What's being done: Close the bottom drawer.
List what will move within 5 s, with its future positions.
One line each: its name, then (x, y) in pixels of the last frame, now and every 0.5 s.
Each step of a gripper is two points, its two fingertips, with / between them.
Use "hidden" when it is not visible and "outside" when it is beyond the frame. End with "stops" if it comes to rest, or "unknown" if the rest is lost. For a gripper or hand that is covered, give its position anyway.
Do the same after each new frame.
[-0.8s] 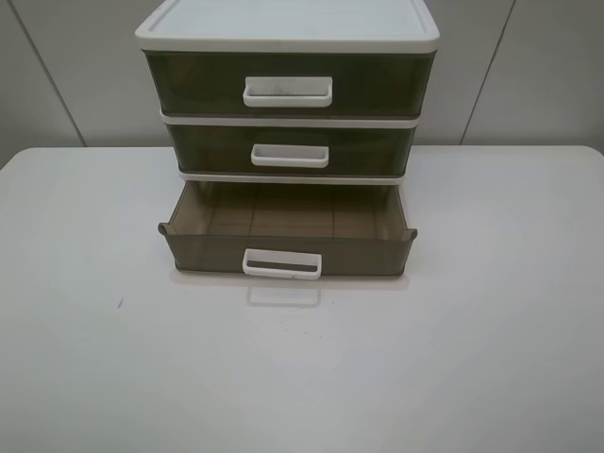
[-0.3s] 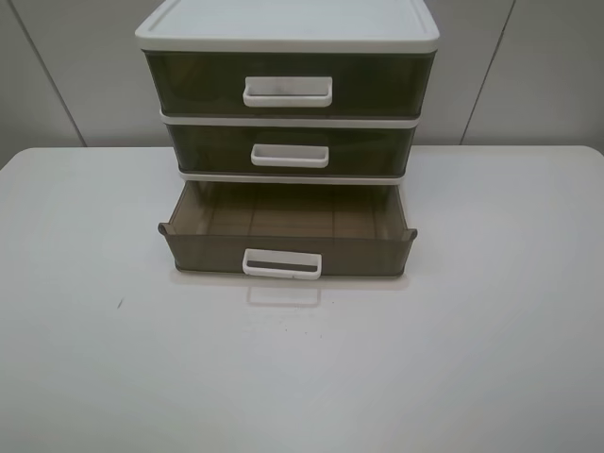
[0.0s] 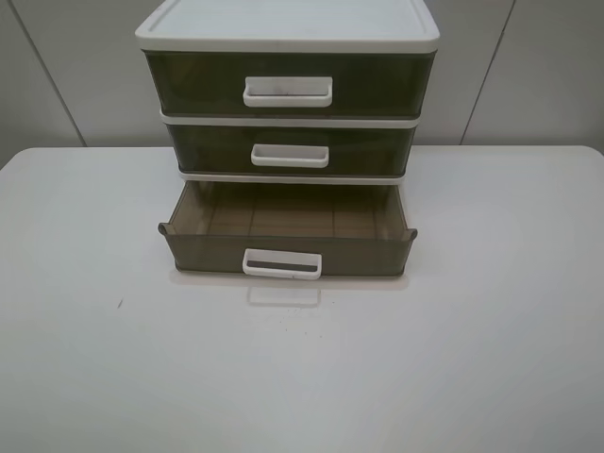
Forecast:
black robot gripper: outside outside outside outside (238, 249)/(304, 219) (243, 266)/(304, 231) (277, 252)/(293, 239) (282, 246)/(294, 236) (286, 240)/(295, 234) (289, 236)/(296, 234) (289, 228)/(296, 226)

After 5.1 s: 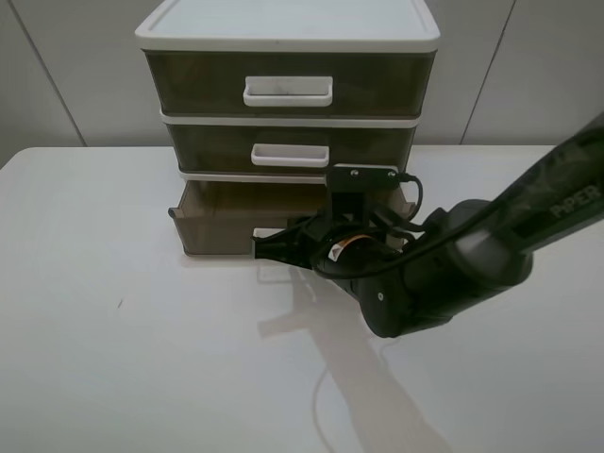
translucent olive drawer with white handle: (293, 214) (292, 209) (292, 205) (291, 201) stops
black robot gripper: (289, 226)/(295, 223) (281, 221)/(288, 218) (283, 213)/(290, 211) (283, 206)/(289, 204) (284, 204)/(291, 203) (290, 212)/(311, 205) (326, 213)/(369, 197) (428, 187)/(493, 164) outside outside outside

